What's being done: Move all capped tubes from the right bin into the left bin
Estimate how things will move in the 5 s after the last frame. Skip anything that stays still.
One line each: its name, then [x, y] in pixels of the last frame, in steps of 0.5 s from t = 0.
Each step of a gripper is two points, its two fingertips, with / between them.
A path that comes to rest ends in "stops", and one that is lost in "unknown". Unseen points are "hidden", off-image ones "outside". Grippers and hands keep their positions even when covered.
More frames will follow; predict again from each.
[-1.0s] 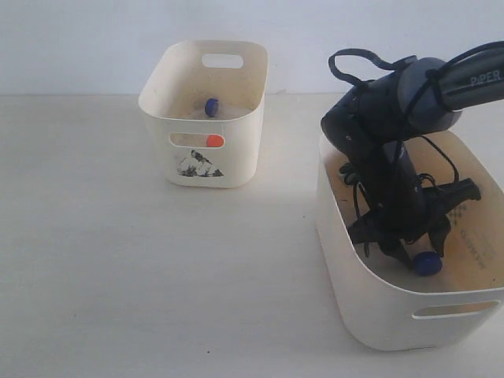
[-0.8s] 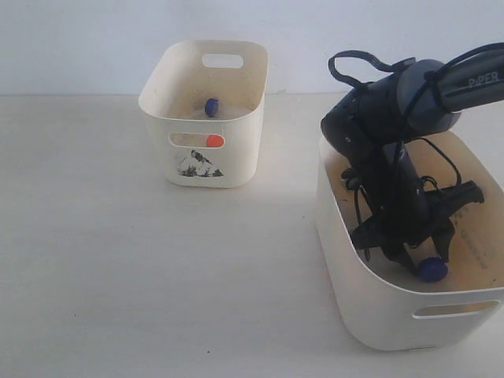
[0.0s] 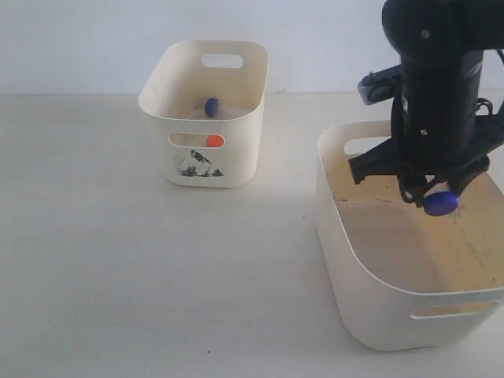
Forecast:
clear tube with blue cap: [436, 188] [319, 111] [235, 69] [213, 106] [203, 112] [197, 120] [193, 126] stops
robot's right gripper: [405, 194]/[440, 186] [310, 117]/[340, 113] [208, 44]/[235, 47] [205, 17]/[210, 18] [276, 10]/[276, 10] outside [469, 49]/[469, 48] [472, 48]/[472, 48] outside outside outside

